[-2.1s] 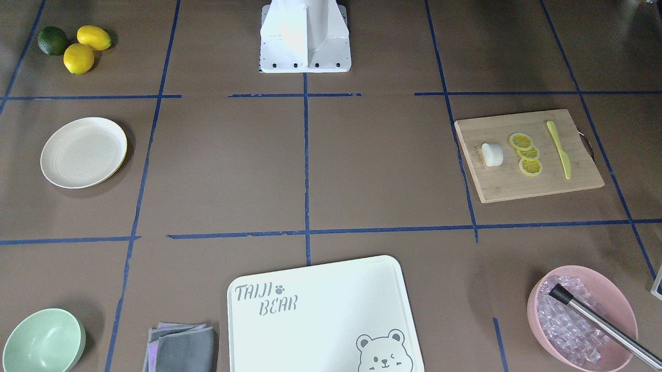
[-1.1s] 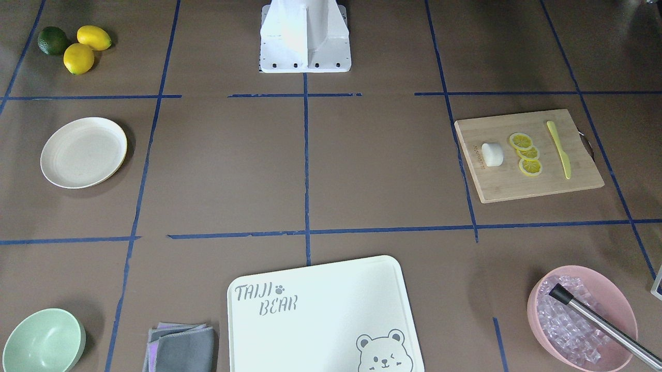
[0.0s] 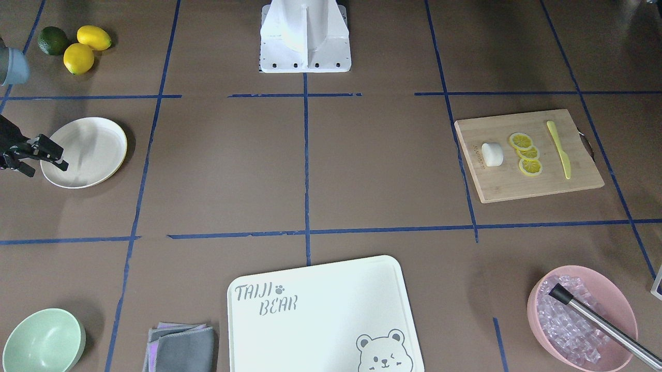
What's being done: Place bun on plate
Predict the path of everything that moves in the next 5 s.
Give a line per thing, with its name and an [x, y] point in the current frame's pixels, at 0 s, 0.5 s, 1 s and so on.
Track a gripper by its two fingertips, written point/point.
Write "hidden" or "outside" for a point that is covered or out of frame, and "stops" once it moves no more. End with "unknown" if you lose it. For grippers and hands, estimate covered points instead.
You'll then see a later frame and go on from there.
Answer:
round white plate: [84, 152] [87, 161] [106, 169] [137, 174] [180, 176] [246, 171] [308, 166] stops
robot's right gripper: [64, 169]/[32, 175] [55, 170]/[46, 172] [55, 170]/[53, 170] [86, 175]/[84, 175] [180, 186]/[178, 186] [252, 174]/[251, 174] [271, 168]/[269, 168] [275, 168]/[265, 170] [232, 190]/[198, 194] [76, 210]/[29, 222] outside

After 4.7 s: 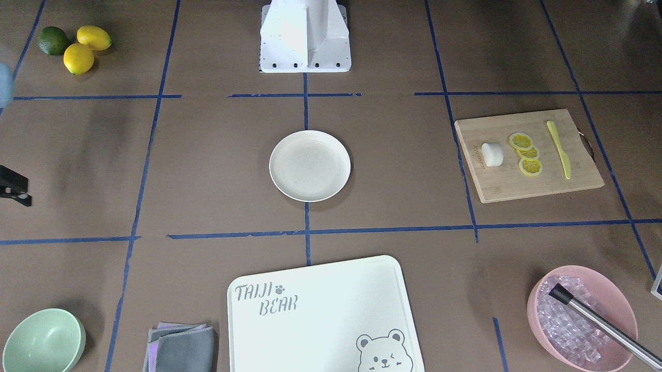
small white bun: [492, 154] [492, 154] [492, 154] [492, 154] [492, 154] [492, 154] [492, 154] [491, 155] [485, 156] [415, 163] [354, 167]
robot's left gripper: outside outside outside [653, 145]/[614, 136] [559, 148]/[524, 145] [509, 149]/[476, 147] [507, 150]/[475, 150] [496, 152]/[481, 152] [481, 154]/[477, 154] [426, 163]/[423, 163] [343, 163]/[339, 163]
robot's right gripper: [22, 202]/outside outside outside stops

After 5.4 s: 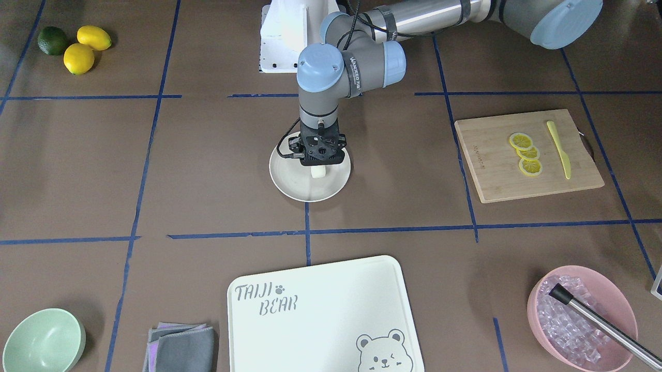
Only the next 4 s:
robot's left gripper: [319, 163]/[313, 163] [314, 164]/[301, 164] [325, 166]/[291, 167] [365, 172]/[329, 170] [483, 170]/[445, 162] [615, 155]/[575, 144] outside/[636, 122] outside/[647, 120] outside/[648, 121]

